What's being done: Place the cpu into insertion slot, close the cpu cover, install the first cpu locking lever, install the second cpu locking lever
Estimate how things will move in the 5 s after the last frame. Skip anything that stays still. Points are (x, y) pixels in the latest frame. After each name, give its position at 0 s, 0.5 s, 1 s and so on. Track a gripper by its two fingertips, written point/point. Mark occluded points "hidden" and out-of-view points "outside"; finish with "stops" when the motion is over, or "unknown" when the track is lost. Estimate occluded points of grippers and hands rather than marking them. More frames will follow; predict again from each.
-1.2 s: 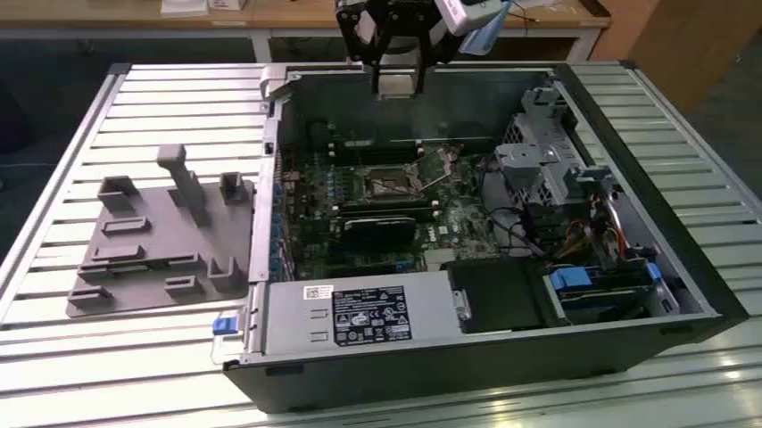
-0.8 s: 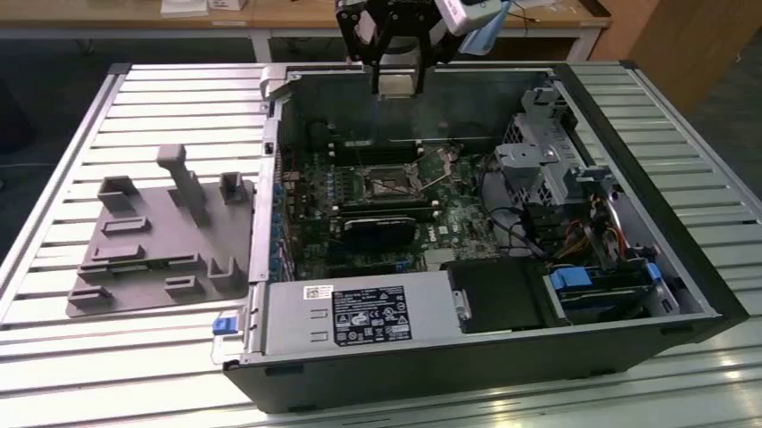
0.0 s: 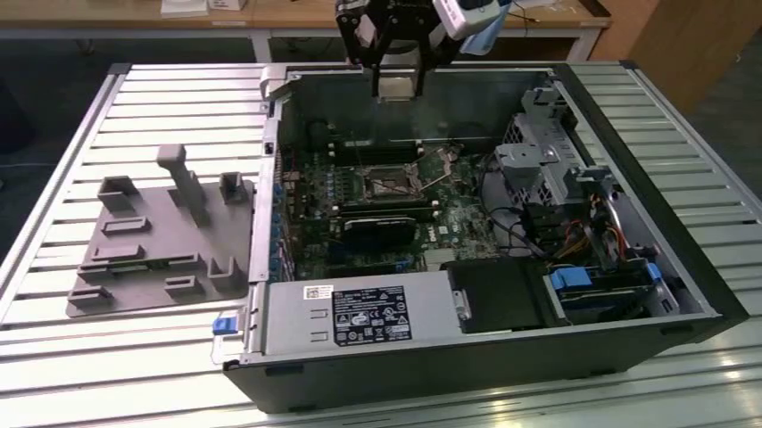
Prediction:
silver cpu chip: (395, 88) (395, 92) (395, 96) (395, 100) (395, 103) (396, 108) (396, 112) (396, 115) (396, 119) (396, 123) (396, 127)
gripper: (413, 103)/(378, 103) (413, 106)/(378, 107) (412, 112)/(378, 112) (413, 115)/(378, 115) (413, 118)/(379, 116) (414, 122)/(380, 118) (415, 126)/(381, 120) (415, 131)/(383, 122) (415, 135)/(384, 125) (415, 140)/(385, 128) (415, 144)/(387, 130)

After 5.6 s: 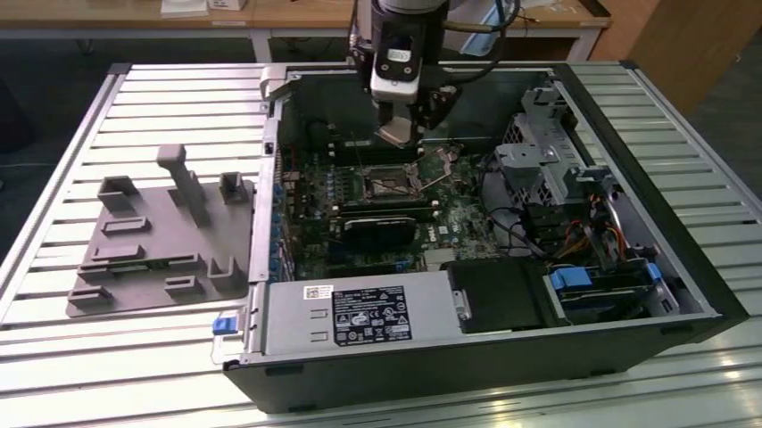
silver cpu chip: (396, 132) (398, 137) (398, 140) (398, 143) (398, 146) (398, 149) (398, 151) (398, 154) stops
gripper: (414, 149)/(389, 134) (414, 154)/(390, 137) (413, 158)/(392, 140) (412, 162)/(393, 143) (411, 166)/(395, 146) (410, 170)/(396, 149) (409, 173)/(398, 151) (408, 177)/(399, 154) stops

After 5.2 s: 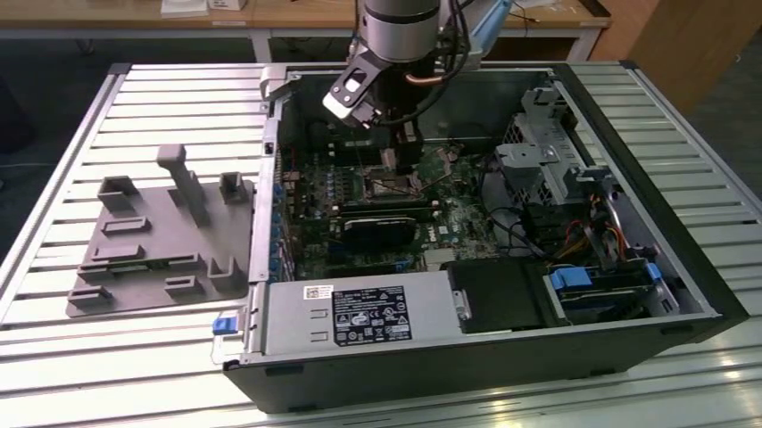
silver cpu chip: (396, 159) (396, 162) (395, 164) (395, 165) (395, 167) (394, 169) (393, 171) (392, 174) (391, 175) stops
gripper: (403, 179)/(398, 157) (403, 181)/(398, 160) (403, 184)/(399, 163) (402, 185)/(398, 164) (401, 187)/(397, 166) (399, 189)/(395, 168) (397, 189)/(394, 169) (396, 191)/(393, 171) (395, 192)/(391, 172) (393, 194)/(389, 174) (391, 196)/(388, 176)

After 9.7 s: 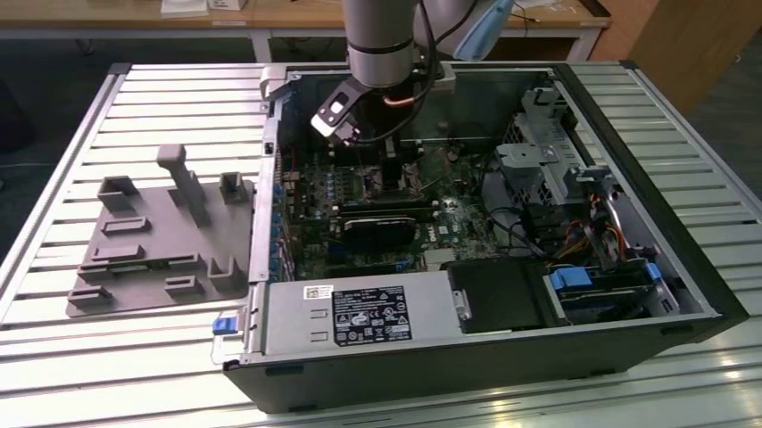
gripper: (391, 194)/(387, 170) (391, 193)/(387, 170) (391, 192)/(387, 171) (390, 188)/(388, 176) (389, 184)/(389, 181) (389, 182)/(389, 182) (390, 179)/(390, 179) (390, 172)/(390, 172) (391, 165)/(391, 165) stops

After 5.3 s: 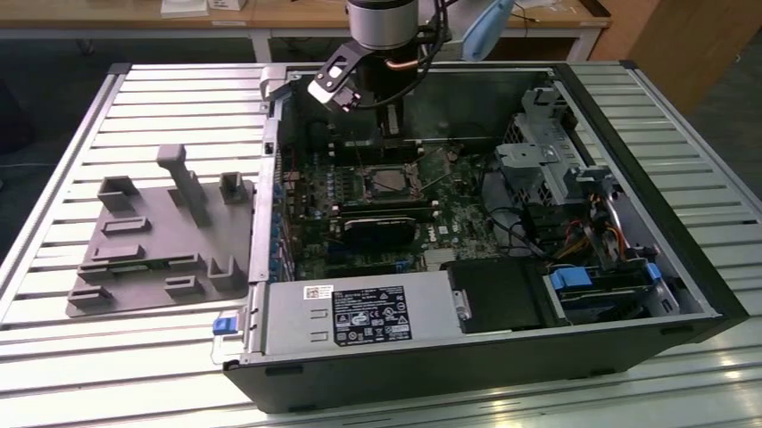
gripper: (392, 163)/(392, 163) (392, 163)/(392, 163) (392, 163)/(392, 163) (397, 162)/(397, 162) (403, 162)/(403, 162) (410, 162)/(410, 162) (417, 161)/(417, 161) (425, 161)/(425, 161) (434, 161)/(434, 160) (442, 160)/(442, 160) (450, 160)/(450, 160)

